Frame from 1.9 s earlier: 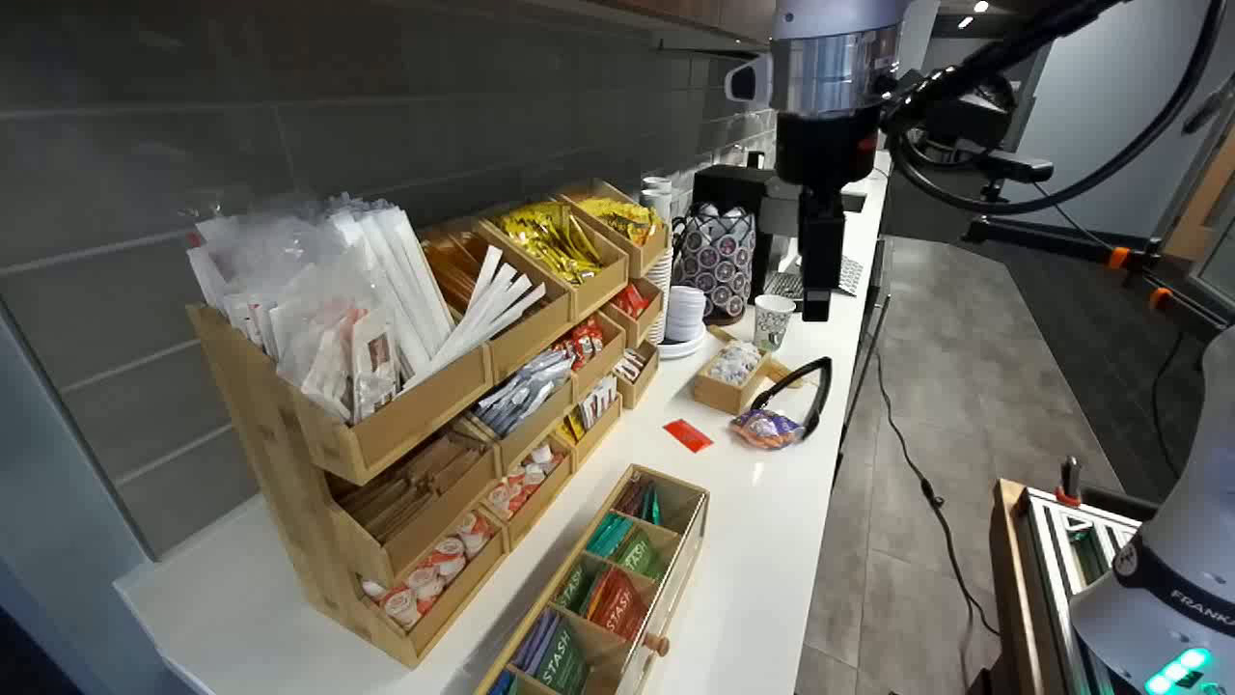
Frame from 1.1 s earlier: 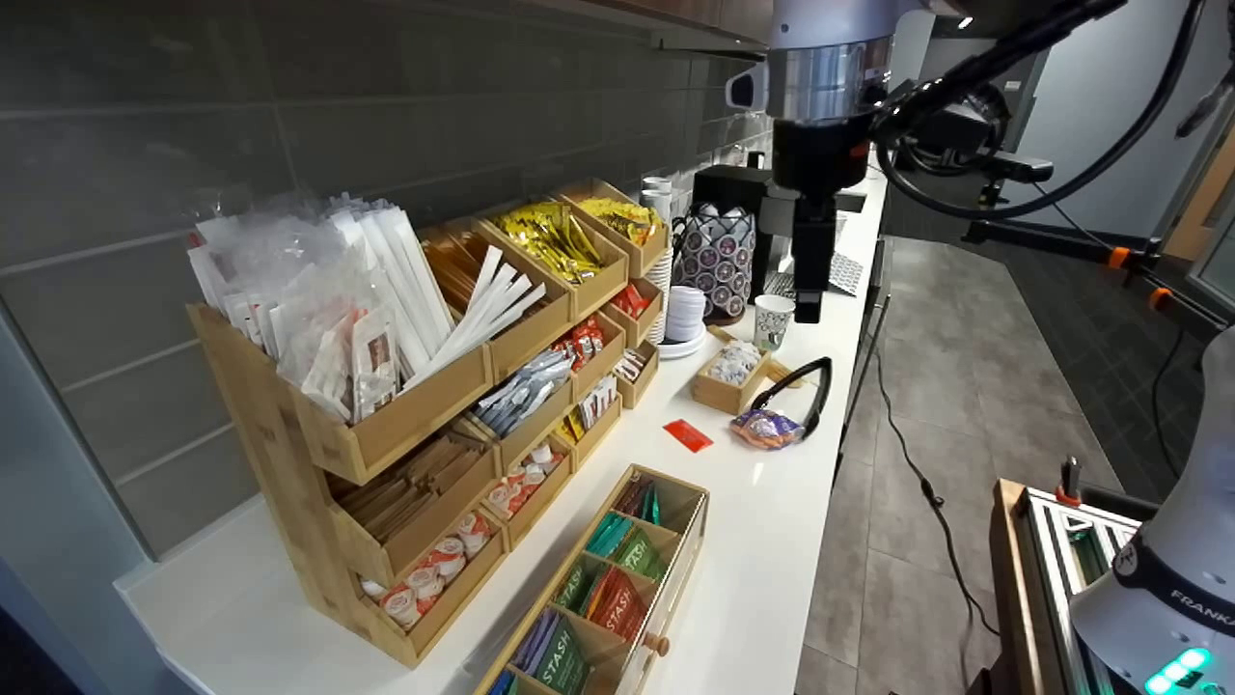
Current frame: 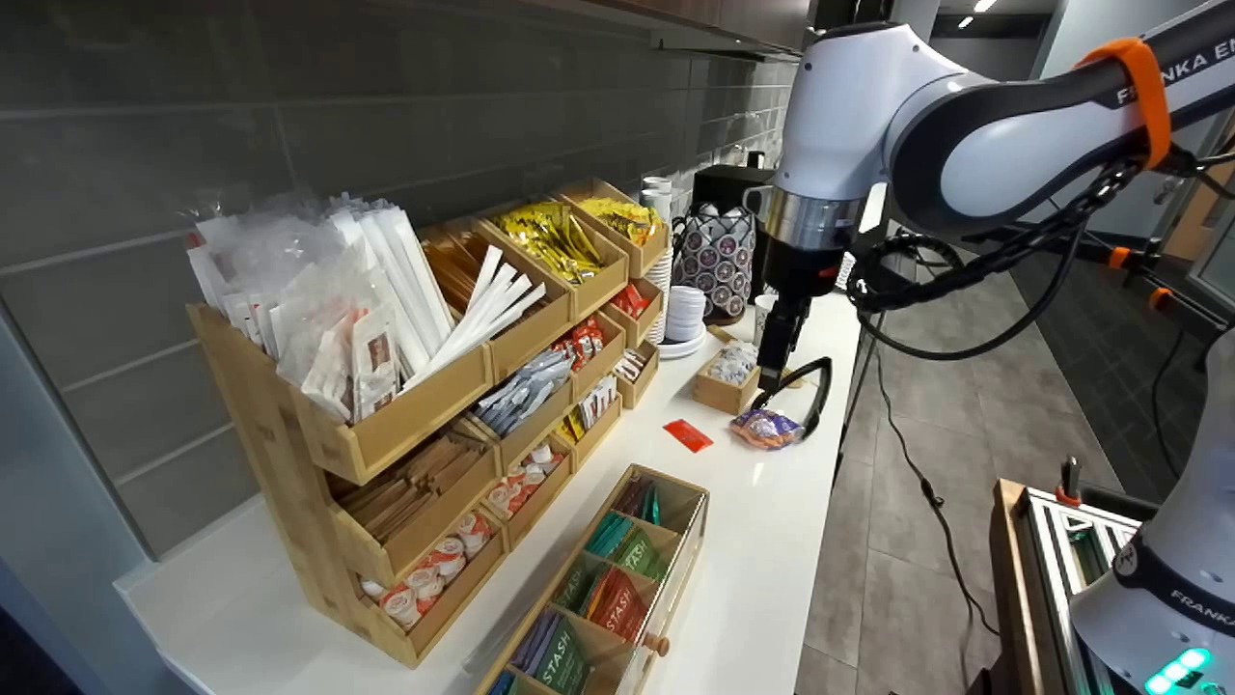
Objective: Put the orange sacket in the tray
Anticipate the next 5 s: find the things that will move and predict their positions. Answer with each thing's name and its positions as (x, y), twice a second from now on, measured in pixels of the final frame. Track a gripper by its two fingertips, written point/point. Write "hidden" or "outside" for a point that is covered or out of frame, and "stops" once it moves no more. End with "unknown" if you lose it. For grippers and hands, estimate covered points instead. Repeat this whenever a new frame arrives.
gripper: (784, 349)/(767, 386) (783, 376)/(763, 414) (790, 370)/(770, 408) (791, 369)/(770, 406) (791, 369)/(770, 406) (769, 363)/(740, 393) (729, 368)/(701, 392) (702, 386)/(675, 407) (692, 390)/(667, 411) (696, 396)/(670, 417) (693, 410)/(667, 432)

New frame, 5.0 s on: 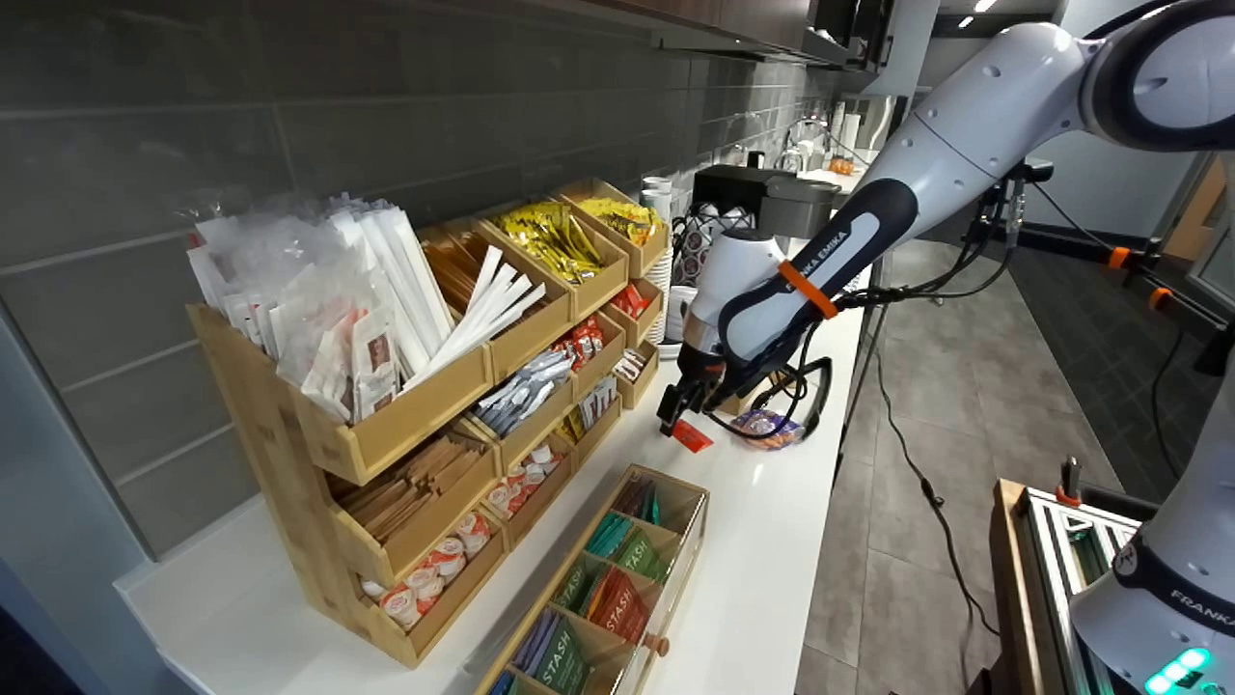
gripper: (693, 410)/(667, 432) (690, 413)/(665, 435) (683, 422)/(668, 436) (674, 430)/(674, 430) (673, 425)/(673, 426) (673, 415)/(668, 420) (683, 414)/(665, 435) (686, 424)/(674, 437) (679, 432)/(679, 433) (684, 424)/(674, 435) (690, 417)/(670, 443)

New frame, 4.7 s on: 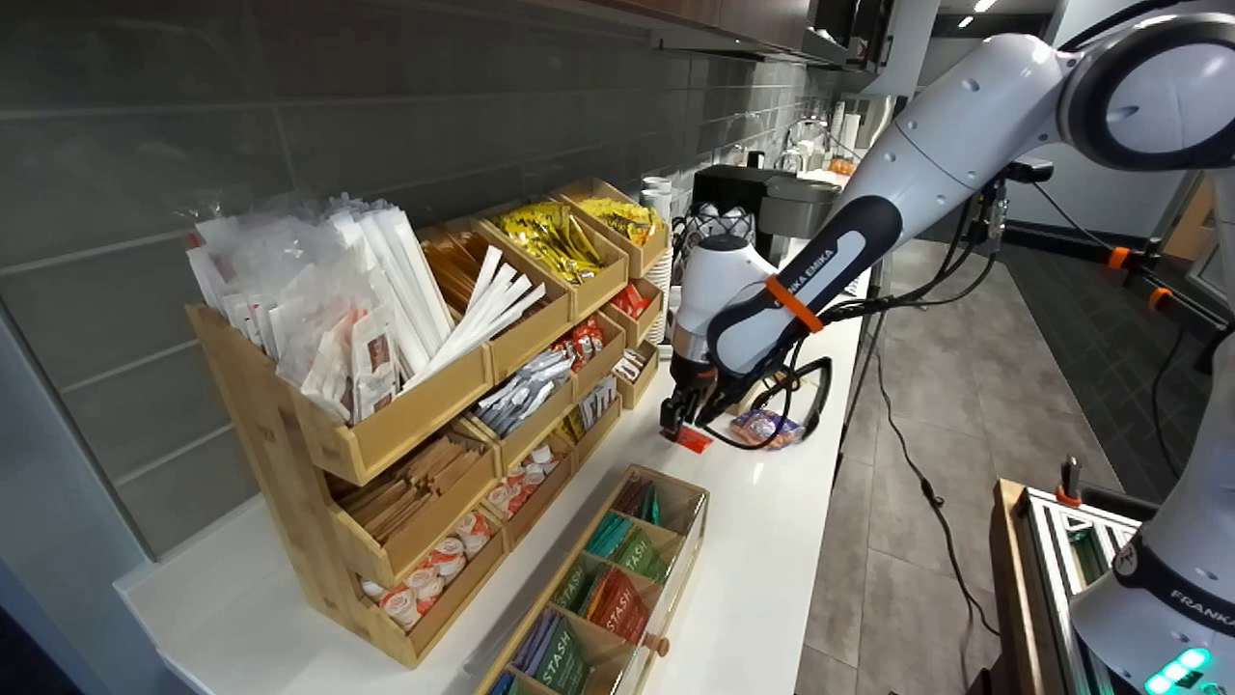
orange sachet: (687, 436) (687, 436) (687, 436) (689, 429) (696, 393) (704, 357) (710, 327) (710, 314) (708, 305) (703, 299) (699, 293)
gripper: (686, 420)/(672, 437) (690, 422)/(671, 445) (677, 434)/(672, 442) (678, 431)/(678, 431) (687, 384)/(686, 385) (701, 326)/(701, 326) (699, 315)/(699, 315) (704, 302)/(704, 302) (700, 283)/(700, 283) (692, 275)/(692, 275) (690, 277)/(690, 277)

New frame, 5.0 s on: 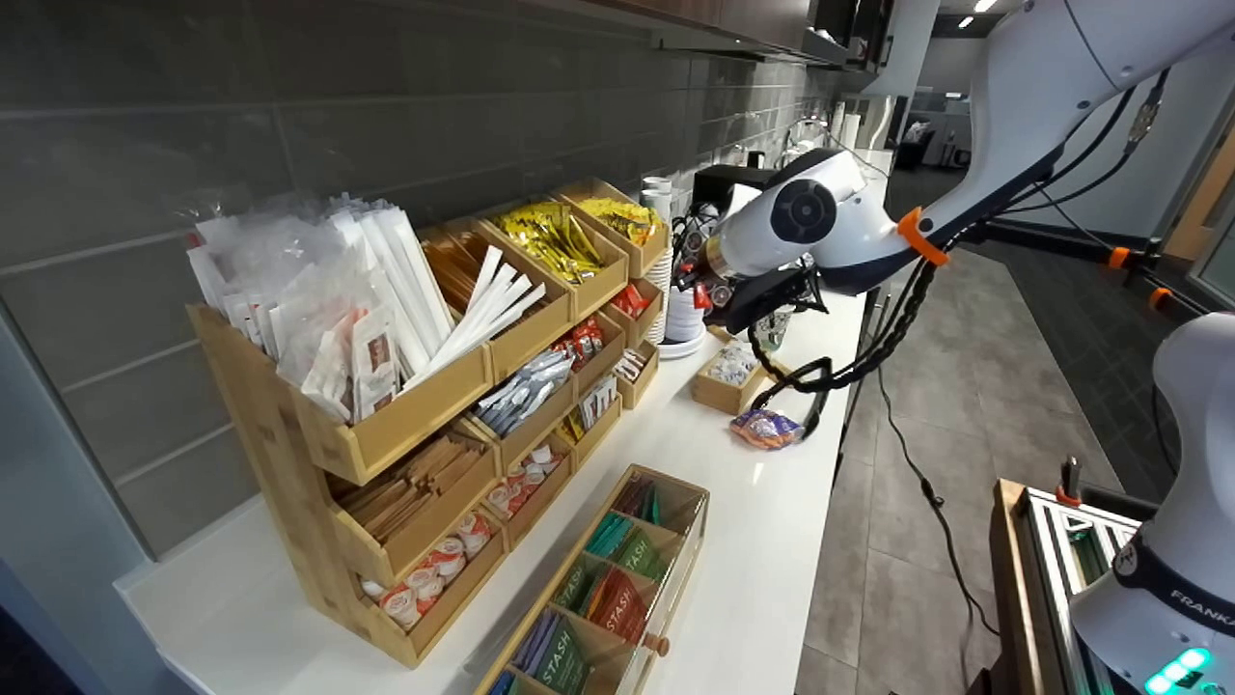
orange sachet: (699, 293) (684, 295) (670, 297) (656, 300) (642, 303) (636, 306) (634, 308) (633, 309) hidden hidden hidden
gripper: (690, 277)/(690, 277) (678, 280)/(678, 281) (659, 281)/(659, 281) (647, 278)/(647, 278) (639, 281)/(639, 282) (630, 285)/(630, 286) (629, 284)/(628, 285) (628, 285)/(628, 285) (625, 288)/(625, 288) (619, 290)/(619, 291) (613, 290)/(612, 291)

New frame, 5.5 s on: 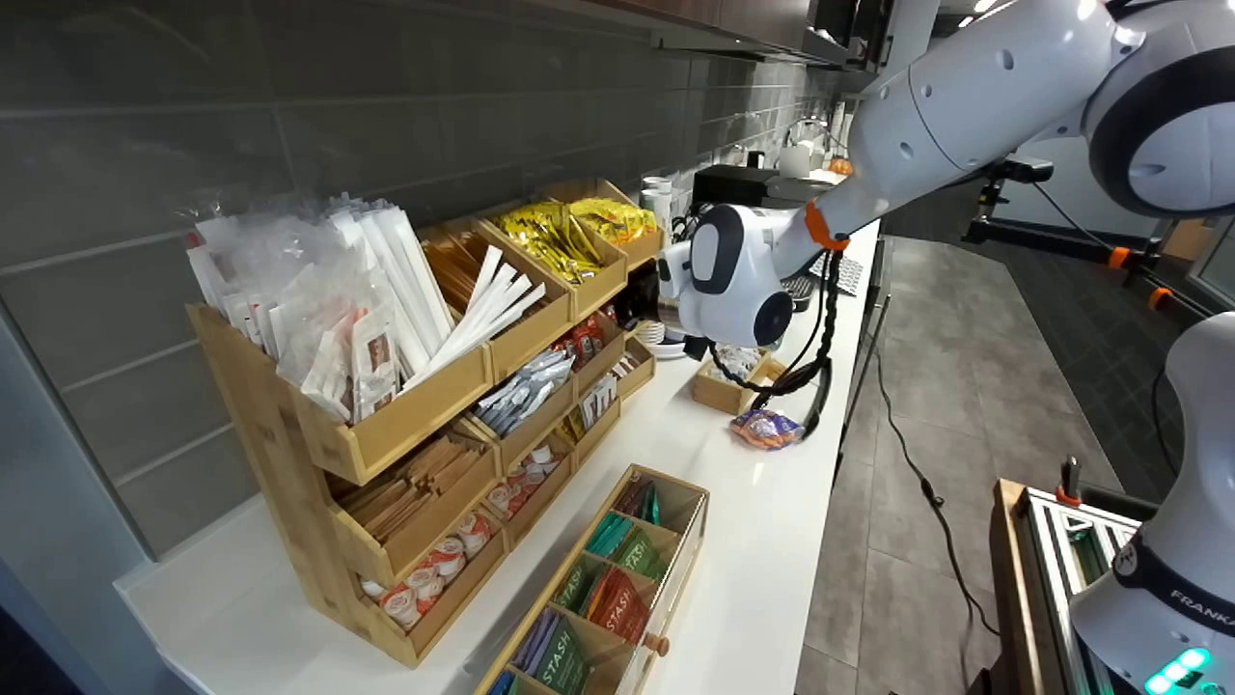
gripper: (611, 289)/(611, 290) (613, 288)/(613, 288) (616, 286)/(615, 286) (621, 281)/(617, 286) (631, 270)/(607, 293) (635, 271)/(608, 293) (629, 279)/(620, 284) (640, 268)/(613, 285) (657, 271)/(616, 291) (671, 272)/(628, 290) (689, 267)/(645, 284)

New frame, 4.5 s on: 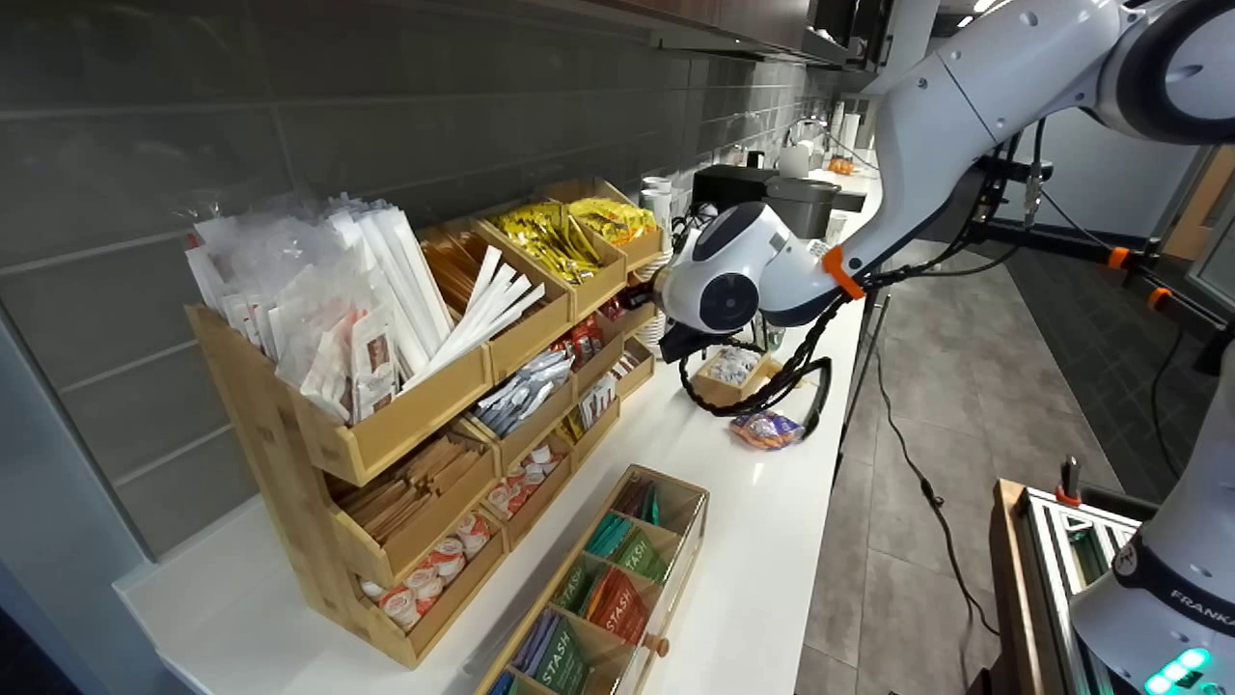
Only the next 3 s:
gripper: (672, 272)/(629, 290) (690, 267)/(646, 284) (702, 274)/(657, 287) (724, 280)/(679, 293) (737, 280)/(692, 294) stops

